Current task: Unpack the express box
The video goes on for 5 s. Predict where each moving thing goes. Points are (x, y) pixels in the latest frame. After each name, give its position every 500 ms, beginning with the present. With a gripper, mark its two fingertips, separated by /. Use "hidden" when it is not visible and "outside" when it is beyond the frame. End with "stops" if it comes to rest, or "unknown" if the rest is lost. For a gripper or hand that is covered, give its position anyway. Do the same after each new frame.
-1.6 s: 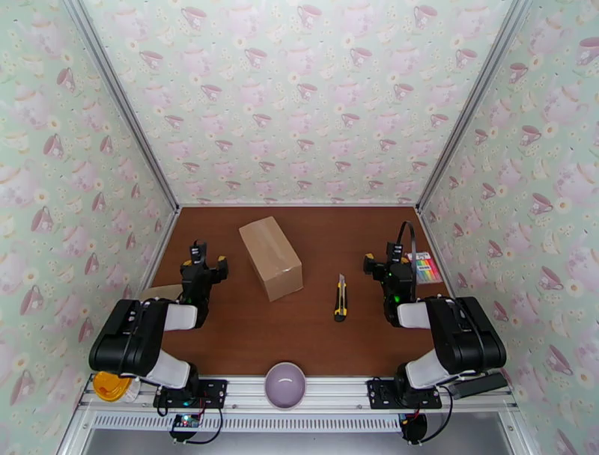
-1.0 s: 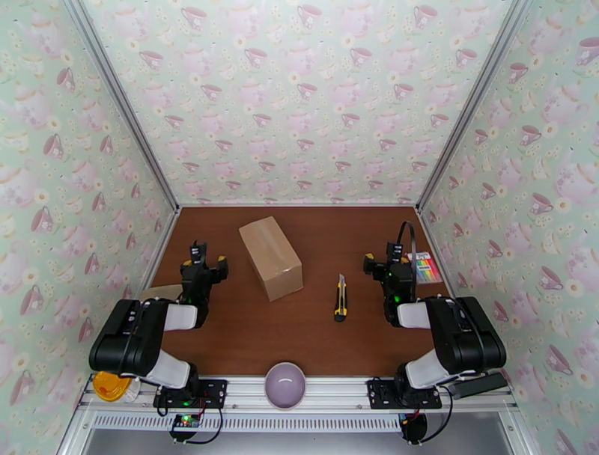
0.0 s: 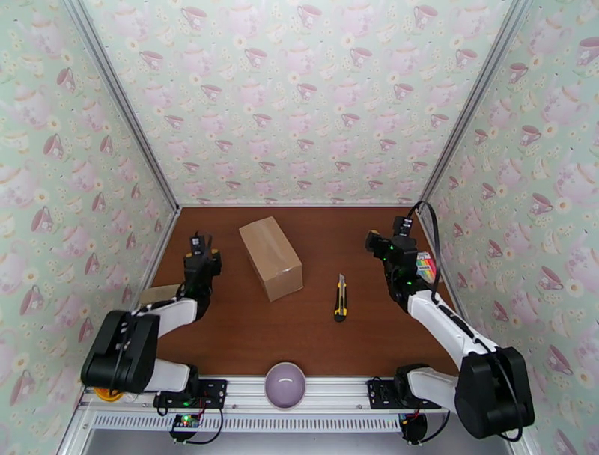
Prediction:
yellow and black utility knife: (341, 299) (341, 299) (341, 299) (341, 299) (341, 299) (341, 299) (341, 299) (333, 278) (321, 248) (319, 239) (317, 233)
left gripper: (188, 255)/(215, 250) (203, 252)/(223, 250) (218, 248)/(231, 250) (233, 245)/(240, 250) (233, 245)/(240, 250) (233, 245)/(240, 250) (233, 241)/(238, 246) (252, 233)/(256, 240) (280, 227)/(284, 234) (298, 226)/(302, 231) (310, 225)/(314, 229)
right gripper: (372, 231)/(404, 239) (358, 255)/(387, 260) (344, 278)/(369, 281) (330, 301)/(352, 302) (330, 305)/(352, 306) (330, 308)/(351, 309) (334, 308)/(348, 308) (329, 288)/(339, 287) (319, 259)/(328, 258) (316, 250)/(325, 249) (314, 245)/(323, 243)

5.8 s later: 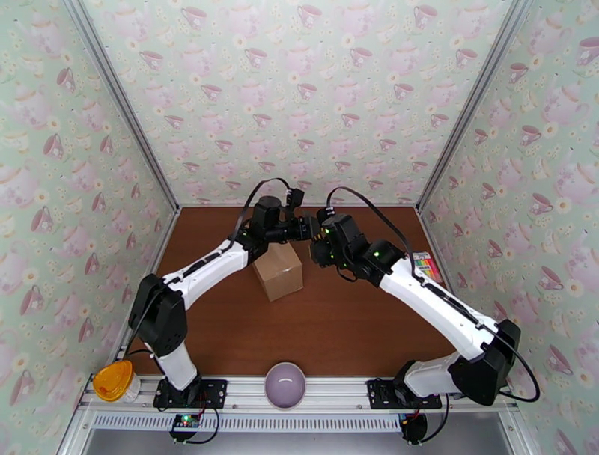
left gripper: (316, 225)/(320, 227) (316, 223)/(320, 225) (316, 222)/(319, 223) (315, 220)/(318, 220) (314, 218)/(317, 218) (314, 218)/(317, 218) (314, 218)/(317, 218) (314, 218)/(317, 218) (314, 218)/(317, 218) (313, 222)/(321, 215) (299, 228)/(313, 212)
right gripper: (313, 244)/(322, 242) (309, 245)/(326, 241) (306, 246)/(330, 239) (306, 248)/(334, 239) (307, 250)/(336, 241) (305, 247)/(333, 239) (307, 245)/(329, 238) stops

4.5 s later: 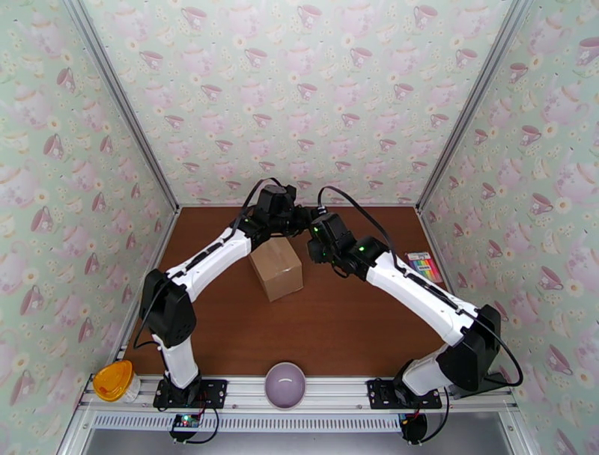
yellow and black utility knife: (317, 232) (315, 244) (323, 266) (331, 285) (331, 285) (332, 284) (333, 281) (335, 242) (318, 228) (313, 226) (309, 224)
left gripper: (313, 222)/(321, 215) (299, 228)/(313, 212) (287, 232)/(300, 218) (278, 235)/(288, 224) (277, 235)/(286, 224) (277, 235)/(286, 224) (276, 236)/(285, 225) (281, 236)/(290, 225) (295, 234)/(304, 221) (300, 227)/(308, 215) (303, 221)/(310, 209)
right gripper: (310, 244)/(326, 238) (311, 245)/(328, 240) (318, 263)/(336, 260) (323, 281)/(343, 279) (322, 291)/(342, 287) (324, 291)/(339, 288) (328, 286)/(338, 284) (328, 250)/(335, 248) (314, 233)/(317, 242) (309, 229)/(313, 236) (305, 227)/(310, 234)

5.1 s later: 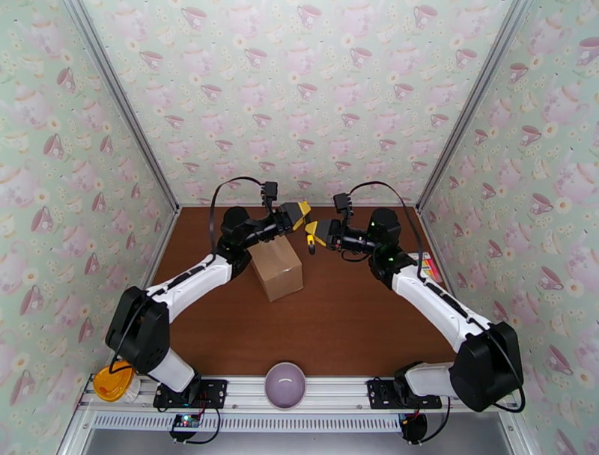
yellow and black utility knife: (309, 225) (309, 225) (309, 226) (308, 227) (308, 228) (305, 228) (301, 227) (298, 224) (295, 210) (297, 203) (299, 199)
left gripper: (303, 220)/(311, 208) (308, 218)/(314, 210) (309, 218)/(314, 212) (309, 219)/(314, 214) (310, 221)/(314, 216) (306, 221)/(311, 217) (301, 222)/(306, 217) (296, 220)/(301, 214) (292, 210)/(296, 200) (293, 204)/(296, 194) (295, 199)/(298, 190)
right gripper: (305, 227)/(310, 234) (305, 227)/(310, 234) (305, 230)/(311, 236) (311, 234)/(317, 242) (318, 239)/(326, 248) (313, 243)/(325, 247) (305, 248)/(321, 244) (299, 249)/(319, 240) (300, 236)/(322, 226) (300, 226)/(323, 217) (299, 218)/(323, 210)

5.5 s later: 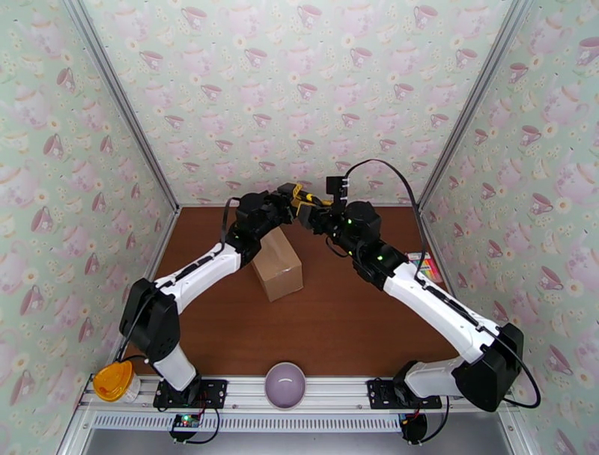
yellow and black utility knife: (301, 195) (309, 200) (302, 219) (301, 226) (299, 229) (299, 227) (299, 226) (301, 222) (304, 218) (303, 216) (298, 213)
left gripper: (298, 195)/(300, 185) (303, 198)/(307, 191) (308, 220)/(314, 213) (306, 225)/(312, 218) (304, 227)/(310, 220) (303, 225)/(310, 218) (302, 223)/(309, 216) (300, 223)/(309, 212) (299, 223)/(306, 209) (298, 220)/(304, 206) (296, 215)/(303, 200)
right gripper: (299, 210)/(324, 202) (294, 218)/(321, 210) (306, 230)/(331, 219) (303, 239)/(326, 228) (302, 242)/(322, 233) (304, 239)/(320, 232) (307, 236)/(318, 231) (308, 235)/(316, 231) (310, 232)/(316, 230) (309, 228)/(314, 229) (305, 225)/(311, 228)

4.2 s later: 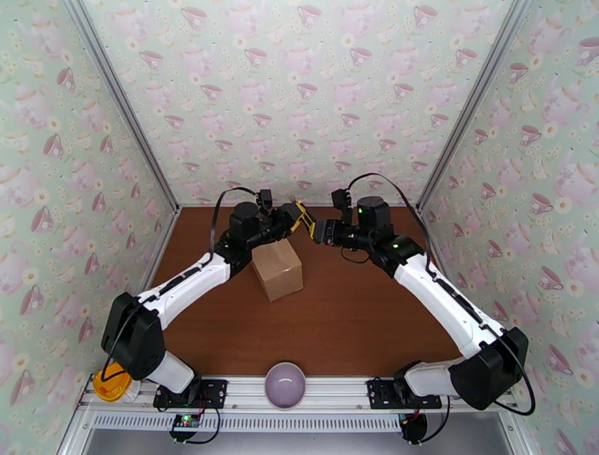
yellow and black utility knife: (305, 217) (301, 215) (297, 212) (296, 211) (292, 211) (292, 202) (290, 195) stops
left gripper: (299, 223)/(304, 209) (297, 218)/(304, 204) (296, 213)/(304, 199) (297, 212)/(304, 199) (293, 213)/(299, 202) (294, 206)/(299, 195) (293, 197)/(296, 185) (291, 194)/(293, 182) stops
right gripper: (311, 230)/(316, 229) (307, 227)/(313, 228) (304, 224)/(309, 227) (301, 227)/(310, 233) (301, 230)/(317, 245) (306, 213)/(314, 224) (308, 199)/(312, 208) (308, 195)/(311, 203) (306, 192)/(309, 201) stops

